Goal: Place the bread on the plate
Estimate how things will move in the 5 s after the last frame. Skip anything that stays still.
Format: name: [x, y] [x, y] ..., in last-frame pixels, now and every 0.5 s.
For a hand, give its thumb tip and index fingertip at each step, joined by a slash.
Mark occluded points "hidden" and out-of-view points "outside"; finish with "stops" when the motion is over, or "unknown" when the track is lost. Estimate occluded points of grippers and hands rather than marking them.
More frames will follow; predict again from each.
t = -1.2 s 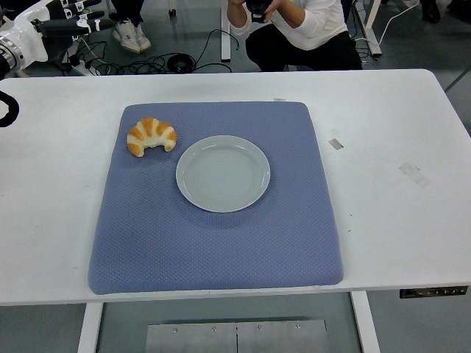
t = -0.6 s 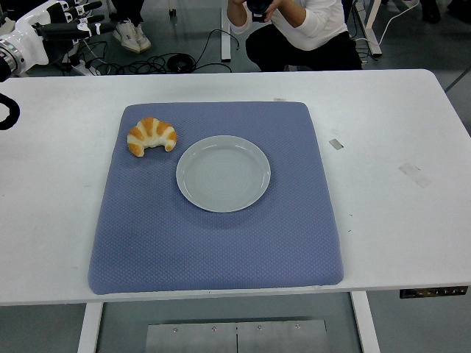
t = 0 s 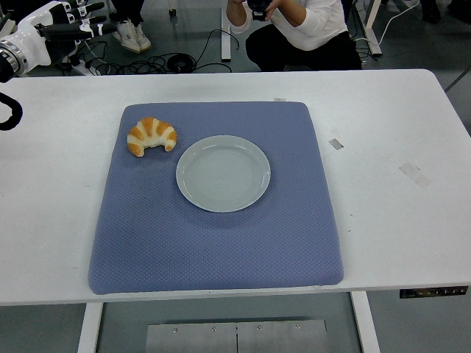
five-fingered robot hand: [118, 28]/[105, 5] [119, 32]/[107, 6] [124, 54]/[118, 11] [147, 79]/[144, 32] [155, 73]/[151, 28] [156, 90]/[161, 38] [152, 104]/[162, 54] [146, 124]/[159, 76] [152, 141]/[165, 96] [154, 150]/[166, 105] [154, 152]/[165, 116]

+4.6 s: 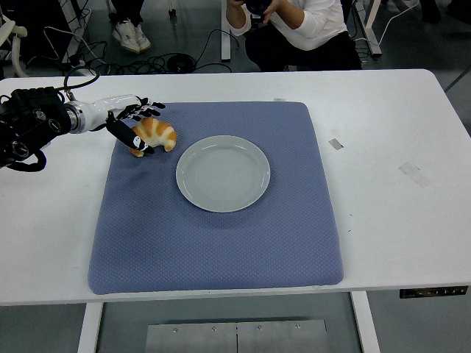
croissant bread: [152, 136] [151, 138] [150, 140] [154, 124] [189, 116] [226, 129] [226, 140] [224, 152] [222, 158] [222, 161] [223, 162]
five-fingered robot hand: [154, 152]/[165, 107] [154, 151]/[166, 118] [155, 140]/[164, 122] [158, 124]/[167, 107] [193, 116]/[202, 98] [230, 129]/[241, 113] [229, 140]/[242, 124] [228, 152]/[241, 137] [225, 159]/[240, 140] [224, 161]/[242, 128] [224, 146]/[240, 102]

